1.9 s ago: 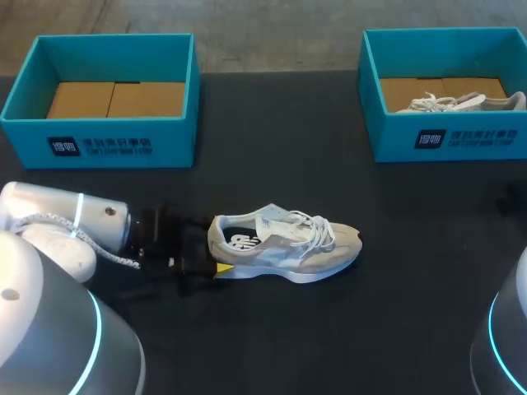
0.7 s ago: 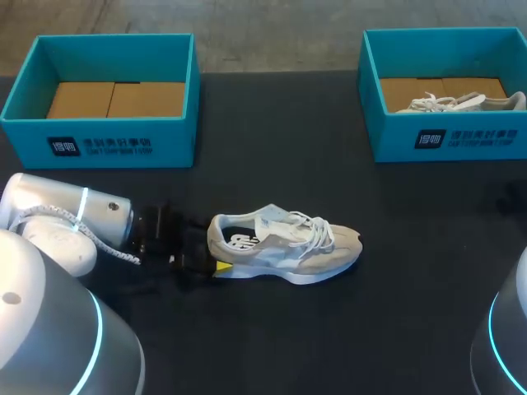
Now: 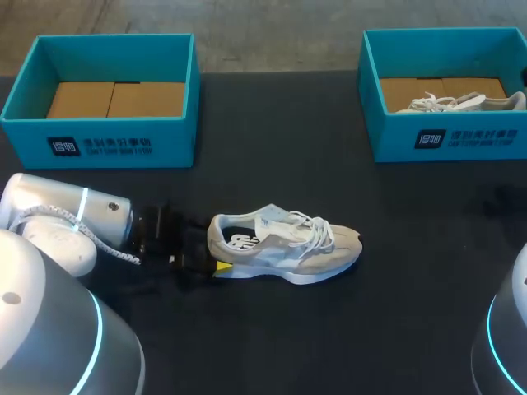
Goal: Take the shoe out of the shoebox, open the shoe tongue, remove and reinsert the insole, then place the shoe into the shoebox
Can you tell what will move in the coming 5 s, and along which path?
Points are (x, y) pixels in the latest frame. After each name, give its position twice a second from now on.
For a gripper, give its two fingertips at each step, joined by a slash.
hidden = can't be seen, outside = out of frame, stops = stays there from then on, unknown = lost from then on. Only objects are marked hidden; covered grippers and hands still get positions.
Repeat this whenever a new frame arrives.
robot's right gripper: outside (474, 115)/outside (425, 154)/(480, 150) (374, 175)/(427, 170) (367, 176)/(419, 168) (335, 187)/(387, 184) (298, 201)/(348, 193) (267, 214)/(314, 199) (249, 226)/(292, 207) (246, 233)/(286, 212) (252, 239)/(290, 219)

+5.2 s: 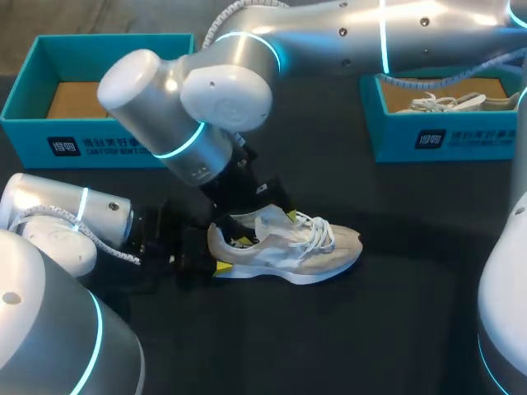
robot's right gripper: (255, 242)/(293, 222) (268, 240)/(305, 222) (276, 225)/(315, 209) (286, 214)/(311, 207) (308, 212)/(309, 212) (330, 213)/(331, 212) (344, 225)/(345, 225) (338, 238)/(360, 237) (328, 226)/(372, 224) (309, 203)/(355, 192) (279, 197)/(320, 171)

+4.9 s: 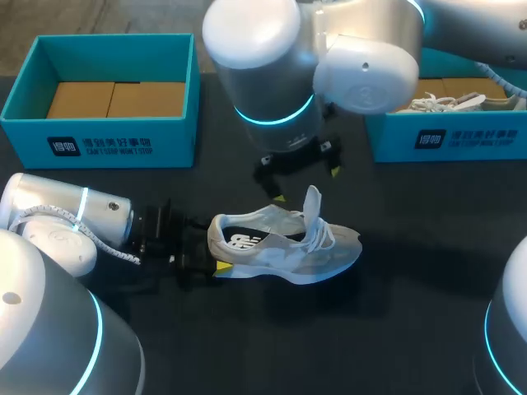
robot's right gripper: (283, 196)/(326, 174) (270, 197)/(290, 172) (265, 201)/(265, 201) (253, 225)/(253, 225) (252, 229)/(252, 229) (253, 224)/(253, 224) (259, 230)/(259, 230) (266, 236)/(266, 236) (264, 230)/(264, 230) (265, 238)/(265, 237) (260, 240)/(265, 228)

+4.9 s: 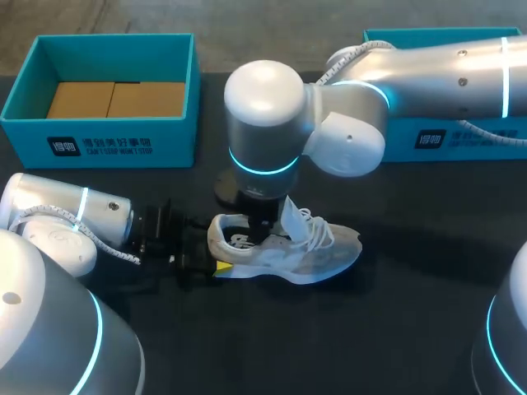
black insole with white logo: (282, 247) (282, 246) (282, 247) (282, 247) (282, 246) (282, 245) (282, 242) (280, 236) (280, 235) stops
robot's right gripper: (263, 240)/(267, 228) (255, 243)/(261, 226) (259, 252)/(263, 236) (263, 250)/(263, 248) (268, 249)/(268, 248) (269, 243)/(269, 242) (272, 232)/(272, 231) (270, 219)/(270, 219) (269, 220)/(269, 220) (271, 214)/(270, 214) (267, 216)/(267, 216)

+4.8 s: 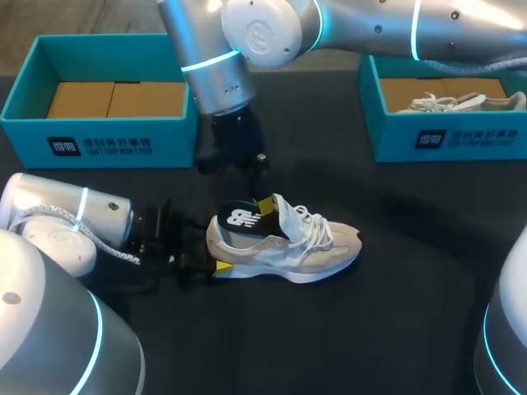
robot's right gripper: (268, 213)/(267, 213) (267, 216)/(265, 214) (271, 204)/(262, 194) (268, 198)/(260, 185) (259, 213)/(249, 189) (260, 217)/(249, 190) (259, 215)/(249, 192) (261, 208)/(251, 195) (261, 216)/(249, 210) (259, 220)/(250, 215) (257, 219)/(251, 213)

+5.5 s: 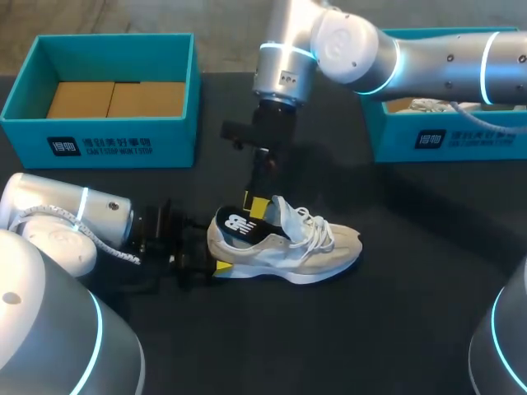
black insole with white logo: (278, 236) (278, 238) (278, 239) (279, 241) (279, 243) (278, 242) (275, 237) (267, 230) (263, 227) stops
robot's right gripper: (256, 219)/(249, 212) (253, 224)/(246, 217) (257, 225)/(250, 217) (256, 231)/(250, 224) (255, 238)/(251, 230) (253, 232)/(252, 230) (247, 221)/(247, 221) (237, 202)/(237, 202) (235, 201)/(233, 199) (243, 209)/(241, 205) (243, 216)/(242, 212)

